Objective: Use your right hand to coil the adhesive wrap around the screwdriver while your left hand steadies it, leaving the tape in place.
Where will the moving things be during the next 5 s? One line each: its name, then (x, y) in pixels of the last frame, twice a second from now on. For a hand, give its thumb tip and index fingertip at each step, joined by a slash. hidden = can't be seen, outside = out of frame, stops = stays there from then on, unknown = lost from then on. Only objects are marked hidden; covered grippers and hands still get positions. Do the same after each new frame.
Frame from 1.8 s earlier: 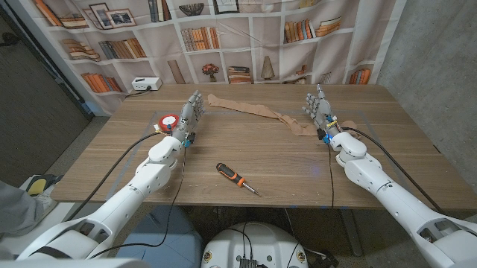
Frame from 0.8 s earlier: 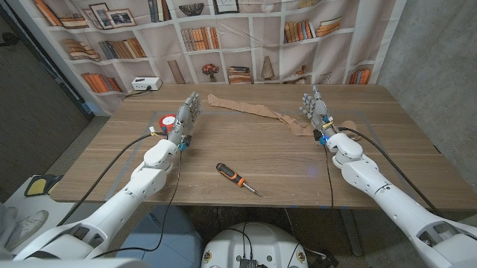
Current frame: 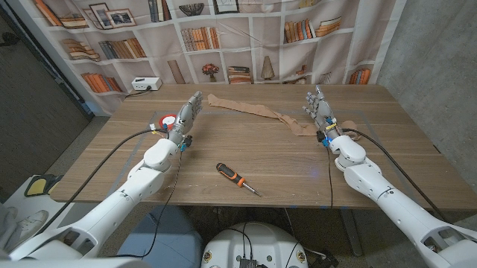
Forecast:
left hand: (198, 92)/(201, 93) (202, 91)/(204, 92) (203, 91)/(204, 90) (205, 93)/(204, 89) (208, 95)/(206, 89) (212, 98)/(208, 89) (217, 98)/(212, 87) (219, 99)/(215, 86) (219, 101)/(215, 87) (218, 104)/(215, 88) (222, 107)/(218, 88)

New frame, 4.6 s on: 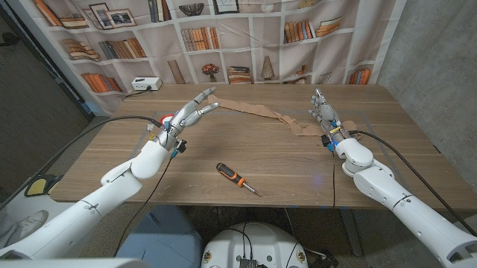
left hand: (218, 104)/(215, 88) (223, 108)/(219, 89) (226, 110)/(222, 89) (229, 113)/(225, 89) (232, 117)/(229, 92) (234, 122)/(232, 96) (238, 126)/(237, 100) (238, 130)/(240, 103) (239, 133)/(242, 105) (239, 136)/(244, 108) (239, 139)/(246, 110)

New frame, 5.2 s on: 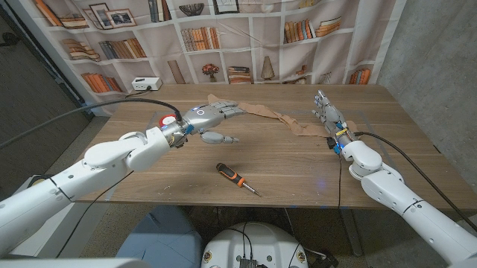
left hand: (238, 141)/(246, 112) (237, 144)/(247, 116) (235, 148)/(247, 122) (234, 153)/(247, 127) (234, 158)/(248, 132) (235, 161)/(247, 138) (236, 165)/(247, 143) (236, 168)/(246, 147) (235, 172)/(246, 151) (235, 176)/(245, 154) (234, 180)/(243, 158)
right hand: (320, 91)/(316, 97) (320, 92)/(317, 99) (322, 93)/(319, 100) (323, 94)/(320, 101) (325, 95)/(320, 102) (325, 96)/(321, 103) stops

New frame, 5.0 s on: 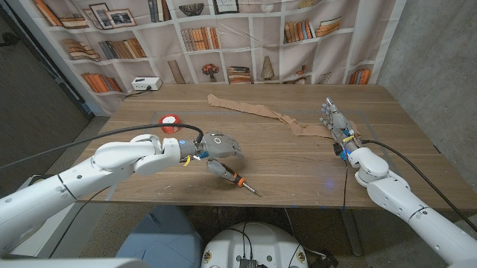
left hand: (234, 180)/(243, 158) (233, 182)/(242, 162) (232, 183)/(242, 164) (230, 184)/(241, 166) (229, 183)/(241, 168) (229, 185)/(241, 170) (228, 182)/(240, 171) (227, 179)/(241, 172) (226, 179)/(239, 173) stops

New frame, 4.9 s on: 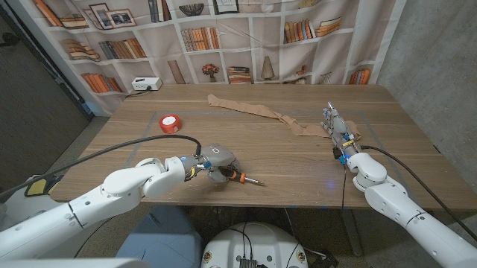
orange and black screwdriver: (238, 176) (238, 167) (238, 160) (237, 153) (236, 147) (235, 144) (232, 141) (231, 139) stops
left hand: (227, 179)/(237, 171) (226, 172)/(237, 163) (225, 166)/(237, 156) (225, 160)/(236, 149) (225, 154)/(236, 143) (224, 152)/(234, 141) (221, 150)/(230, 138) (222, 147)/(229, 135) stops
right hand: (329, 103)/(325, 109) (330, 103)/(325, 110) (331, 103)/(326, 110) (332, 102)/(326, 109) (332, 100)/(326, 107) (332, 98)/(327, 103) (330, 97)/(326, 101) (325, 97)/(326, 99) (321, 100)/(327, 96) (318, 103)/(328, 93) (317, 108)/(329, 93)

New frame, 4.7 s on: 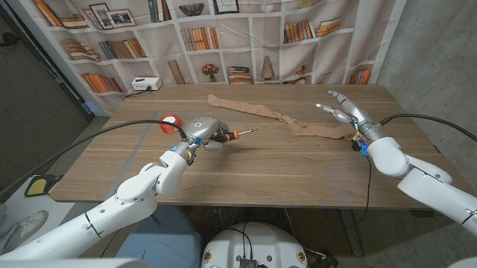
left hand: (222, 145)/(228, 132) (222, 146)/(228, 133) (221, 147)/(228, 134) (220, 148)/(227, 135) (219, 150)/(227, 136) (220, 151)/(227, 137) (220, 152)/(227, 138) stops
right hand: (317, 105)/(329, 92) (317, 110)/(329, 93) (318, 114)/(329, 93) (320, 117)/(329, 94) (322, 120)/(329, 95) (327, 122)/(330, 97) (331, 124)/(332, 99) (335, 126)/(334, 102) (337, 130)/(336, 105) (339, 133)/(339, 107) (342, 135)/(341, 110)

